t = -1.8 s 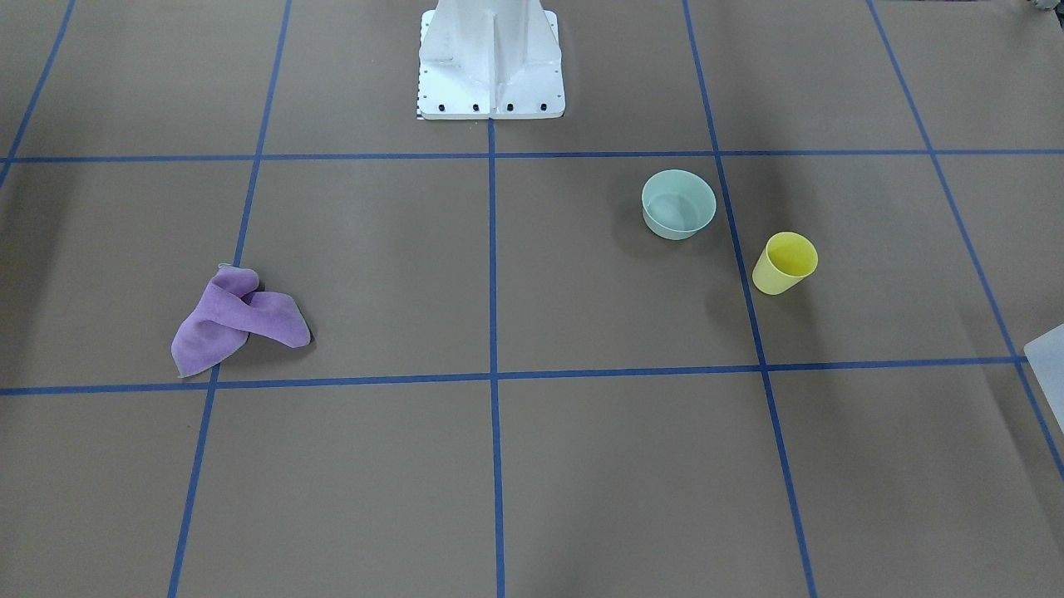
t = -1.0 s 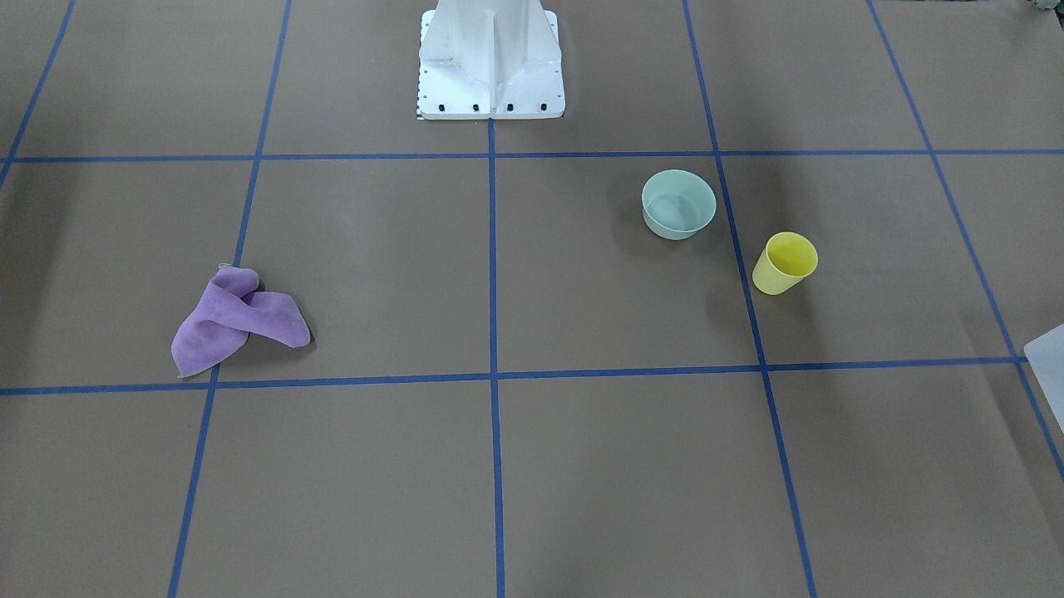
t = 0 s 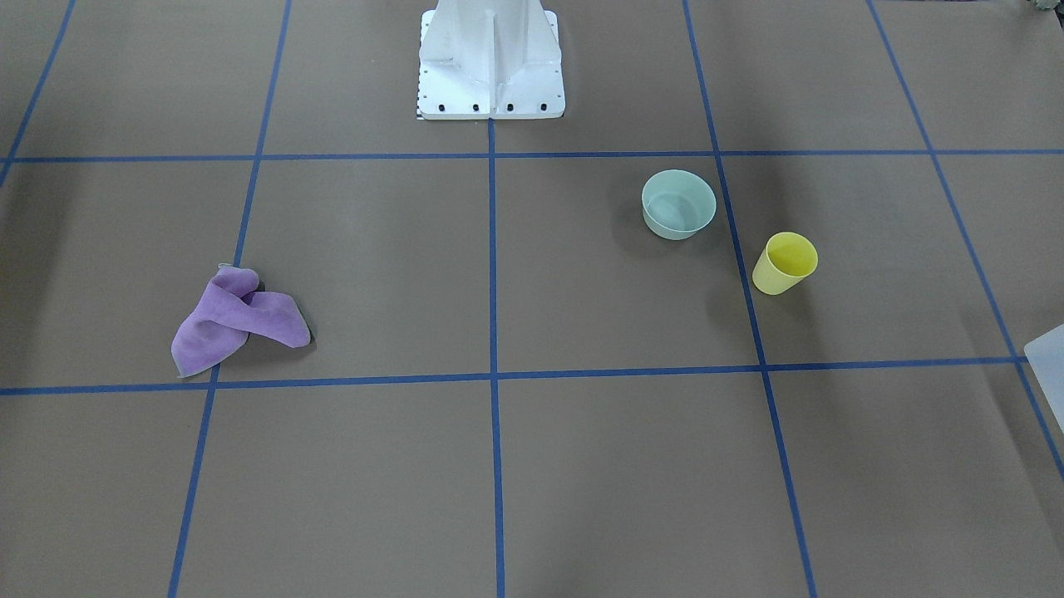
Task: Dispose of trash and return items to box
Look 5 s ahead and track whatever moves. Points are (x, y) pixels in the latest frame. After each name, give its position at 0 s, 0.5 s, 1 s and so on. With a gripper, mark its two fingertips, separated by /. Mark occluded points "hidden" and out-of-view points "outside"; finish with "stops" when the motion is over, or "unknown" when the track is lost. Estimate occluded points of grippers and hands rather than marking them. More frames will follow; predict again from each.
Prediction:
yellow cup: (785, 262) (785, 262) (785, 262) (785, 262) (785, 262) (785, 262) (785, 262) (785, 262) (808, 259) (843, 255) (878, 251)
robot's left gripper: outside outside outside outside (999, 280)/(951, 287) (899, 270)/(849, 277) (853, 250)/(803, 255) (840, 250)/(792, 254) (825, 256)/(790, 259) (801, 253)/(799, 253) (866, 243)/(865, 244)

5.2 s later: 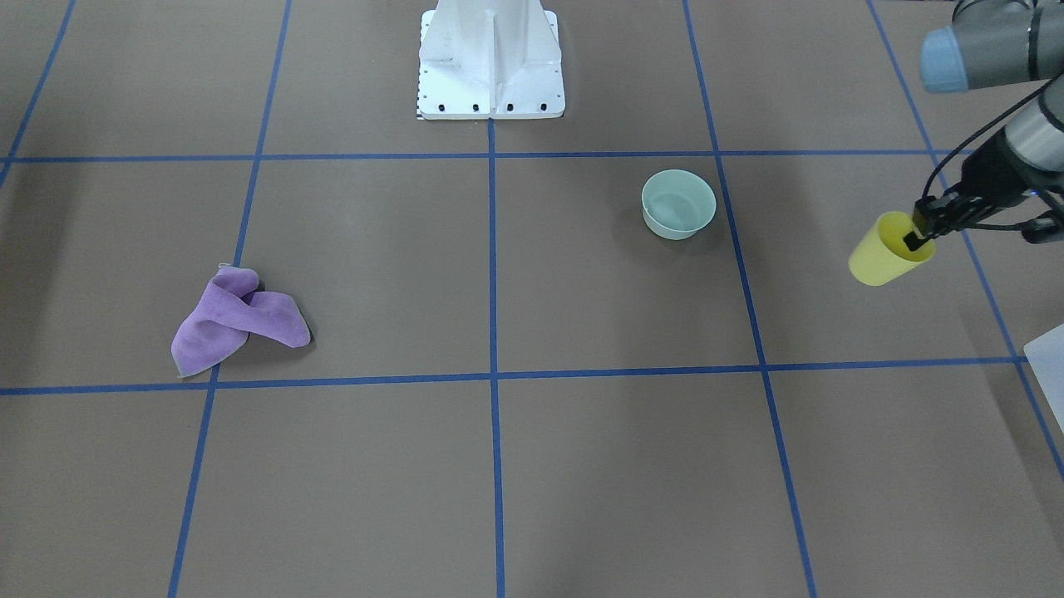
robot's left gripper: (913, 247)/(912, 248) outside outside outside outside outside outside outside outside outside (1014, 308)/(964, 320)

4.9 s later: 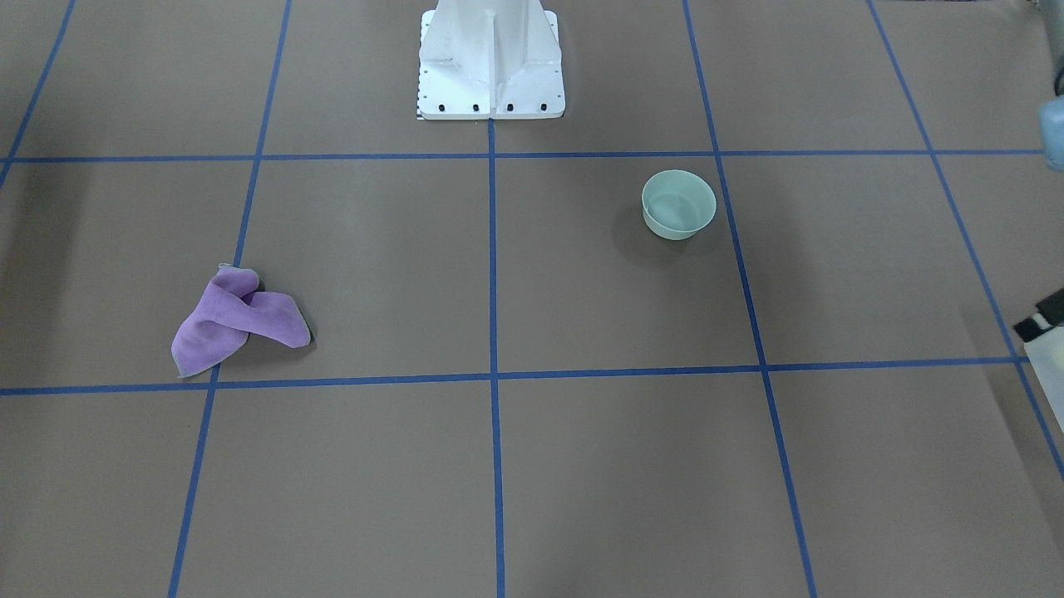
pale green bowl: (678, 204) (678, 204) (678, 204) (678, 204) (678, 203) (679, 196) (680, 190) (720, 186) (770, 186) hidden hidden
robot's left gripper: outside/(1024, 335) (849, 258)/(799, 269) (753, 236)/(707, 244) (736, 219)/(690, 225) (740, 203)/(695, 210) (727, 195)/(683, 200) (703, 201)/(697, 201) (728, 169)/(727, 169) (877, 230)/(876, 230) outside outside

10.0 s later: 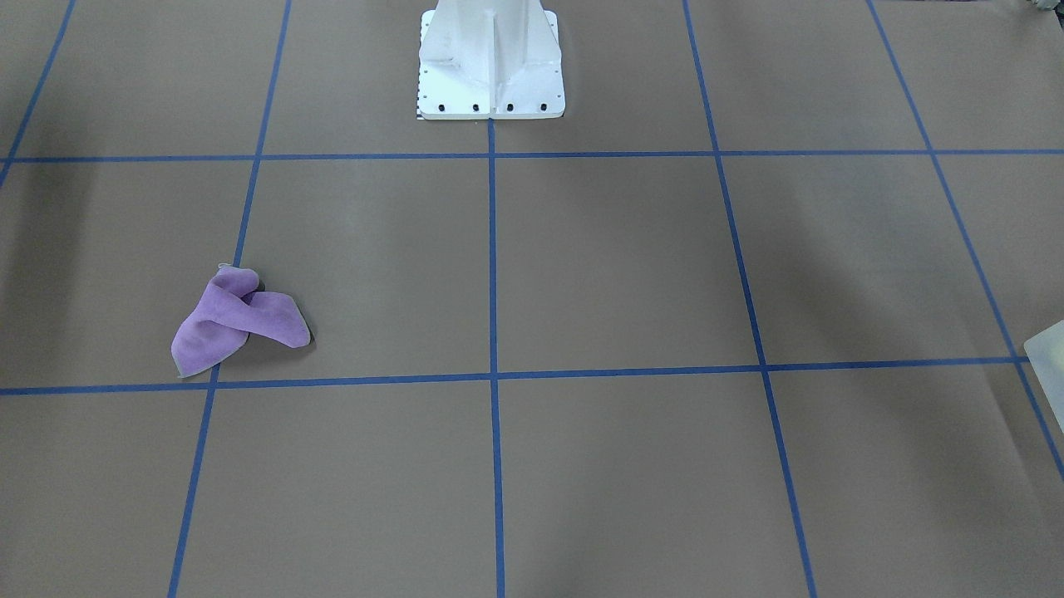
robot's right gripper: outside outside outside outside (97, 207)/(24, 225) (213, 258)/(144, 273) (255, 285)/(192, 300) (254, 298)/(198, 313) (226, 307)/(216, 310) (176, 292)/(173, 292) outside

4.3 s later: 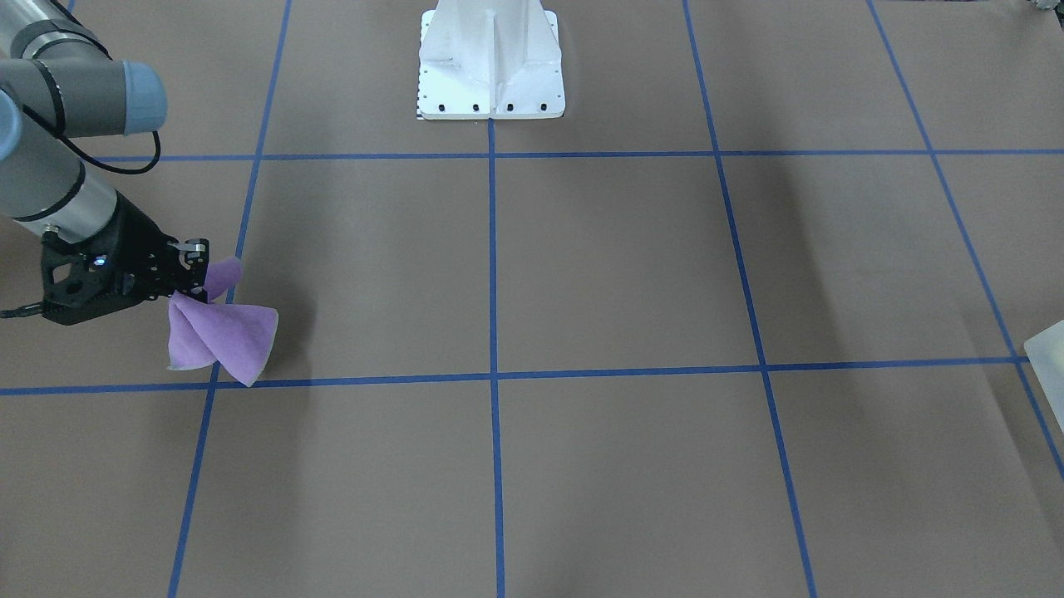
robot's right gripper: (201, 297)/(198, 298) (60, 280)/(57, 280) outside outside outside outside outside outside outside outside outside

